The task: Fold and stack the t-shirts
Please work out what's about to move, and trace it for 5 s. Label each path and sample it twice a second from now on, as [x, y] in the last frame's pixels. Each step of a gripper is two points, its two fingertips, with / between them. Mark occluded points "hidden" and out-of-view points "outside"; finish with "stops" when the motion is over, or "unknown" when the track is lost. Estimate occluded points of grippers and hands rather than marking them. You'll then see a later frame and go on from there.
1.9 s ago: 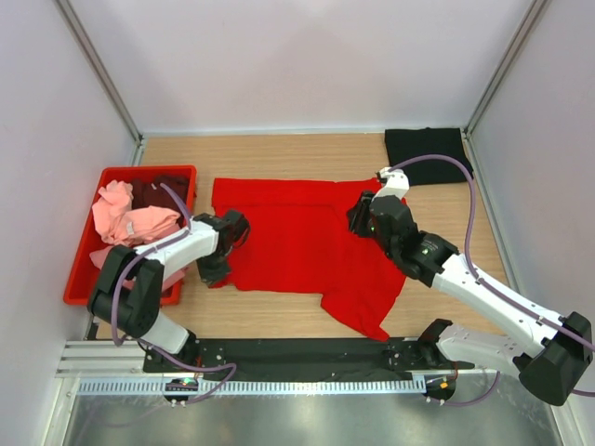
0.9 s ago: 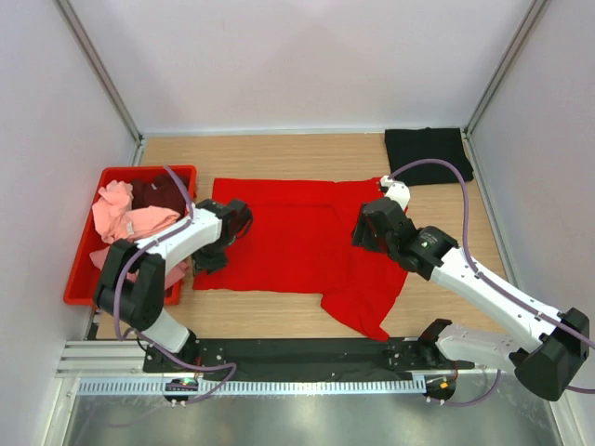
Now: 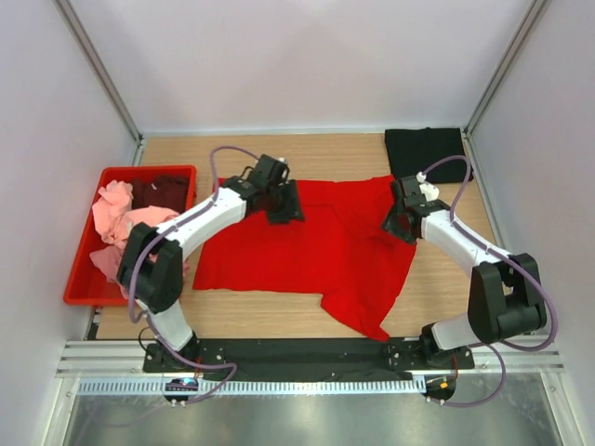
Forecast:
robot's left gripper: [292, 222]/[304, 219] [347, 243]/[356, 241] [341, 238]/[351, 234] [252, 225]/[263, 216] [248, 232]/[260, 224] [248, 234]/[260, 226] [247, 236]/[259, 228] [247, 239]/[259, 230] [244, 242]/[258, 235] [297, 285]/[312, 285] [285, 273]/[300, 270]
robot's right gripper: [388, 230]/[402, 237] [389, 223]/[400, 229] [380, 227]/[387, 229] [353, 230]/[359, 228] [354, 236]/[360, 235] [356, 237]/[356, 237] [347, 240]/[347, 240] [337, 239]/[337, 239] [346, 243]/[356, 243] [362, 305]/[374, 305] [362, 323]/[377, 323]

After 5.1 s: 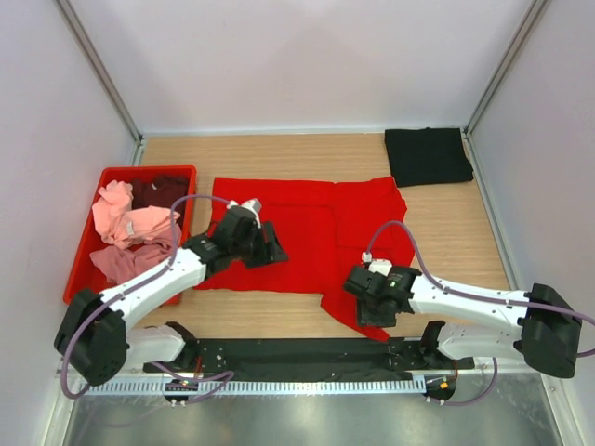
robot's left gripper: [272, 261]/[287, 257] [234, 236]/[249, 229] [232, 240]/[248, 232] [232, 243]/[248, 235] [225, 247]/[242, 240] [220, 248]/[237, 241] [219, 249]/[236, 242] [218, 249]/[235, 243] [218, 250]/[235, 243] [220, 254]/[236, 247] [205, 263]/[219, 253]
robot's right gripper: [362, 325]/[377, 325] [360, 333]/[375, 333] [365, 334]/[365, 334] [360, 288]/[360, 288] [360, 255]/[369, 262] [351, 272]/[361, 278] [343, 279]/[353, 287] [365, 268]/[375, 275] [379, 260]/[390, 266] [379, 263]/[382, 264] [392, 263]/[392, 263]

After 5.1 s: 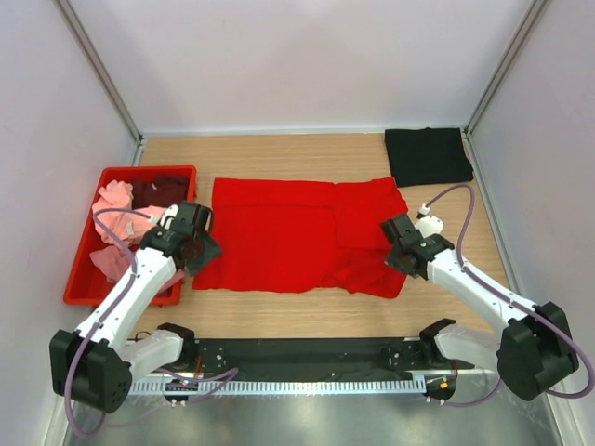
red t-shirt: [308, 237] [308, 236] [308, 236] [308, 236] [308, 236] [309, 233] [311, 227] [311, 224] stops
robot's left gripper: [202, 266]/[215, 254] [200, 284]/[208, 274] [202, 292]/[208, 280] [204, 290]/[208, 282] [205, 280]/[205, 280] [208, 261]/[208, 261] [208, 239]/[208, 239] [213, 229]/[213, 229] [210, 227]/[210, 227] [213, 222]/[213, 222] [215, 224]/[215, 224]
robot's right gripper: [397, 263]/[397, 263] [401, 261]/[401, 261] [393, 261]/[393, 261] [393, 264]/[393, 264] [401, 267]/[401, 267] [409, 264]/[409, 264] [413, 244]/[413, 244] [412, 218]/[412, 218] [403, 199]/[403, 199] [402, 192]/[402, 192] [408, 194]/[408, 194]

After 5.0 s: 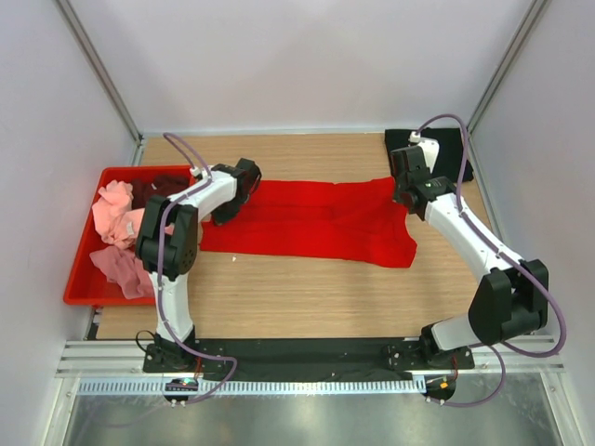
robot's left gripper: [215, 223]/[215, 223] [215, 221]/[217, 220] [210, 204]/[223, 198] [223, 208]/[240, 202] [230, 205]/[248, 199] [231, 205]/[249, 199] [234, 204]/[250, 200] [236, 204]/[250, 200] [235, 204]/[249, 199] [231, 203]/[245, 199] [230, 194]/[243, 191]
robot's right gripper: [408, 195]/[408, 195] [408, 197]/[408, 197] [402, 187]/[408, 190] [387, 216]/[396, 221] [372, 218]/[380, 225] [373, 220]/[381, 227] [374, 220]/[384, 228] [369, 223]/[379, 231] [374, 228]/[374, 228] [388, 247]/[388, 247] [382, 257]/[391, 263]

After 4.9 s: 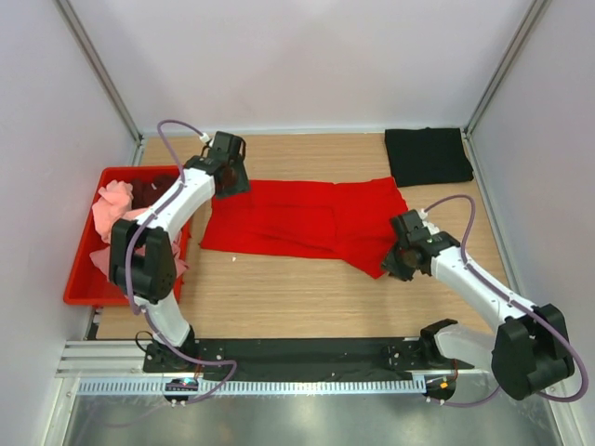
robot's left gripper: [230, 194]/[244, 190] [228, 201]/[243, 199] [223, 201]/[239, 201] [214, 205]/[228, 204] [211, 207]/[224, 205] [218, 203]/[218, 203] [216, 202]/[216, 202] [214, 203]/[214, 203] [214, 206]/[214, 206] [215, 207]/[224, 206] [227, 195]/[236, 193]
robot's right gripper: [383, 269]/[390, 274] [383, 212]/[394, 217] [380, 202]/[391, 206] [380, 200]/[392, 204] [384, 207]/[386, 208] [388, 208]/[388, 208] [392, 204]/[392, 204] [397, 216]/[397, 216] [397, 223]/[397, 223] [397, 206]/[403, 209] [388, 195]/[397, 199]

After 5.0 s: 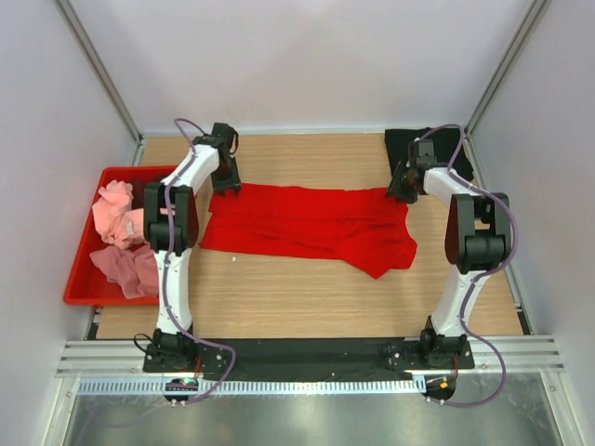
robot's left gripper: [227, 196]/[236, 195] [219, 198]/[229, 196] [225, 192]/[237, 188] [277, 208]/[290, 206] [282, 213]/[295, 211] [280, 215]/[293, 213] [280, 215]/[292, 213] [306, 220]/[318, 219] [330, 233]/[340, 233] [334, 238]/[343, 238] [336, 244]/[346, 244]
robot's right gripper: [388, 196]/[397, 200] [401, 197]/[401, 197] [401, 192]/[414, 199] [395, 217]/[410, 223] [387, 224]/[400, 229] [394, 233]/[394, 233] [397, 271]/[397, 271] [396, 263]/[406, 269] [388, 227]/[397, 230] [394, 251]/[400, 254] [389, 264]/[395, 267]

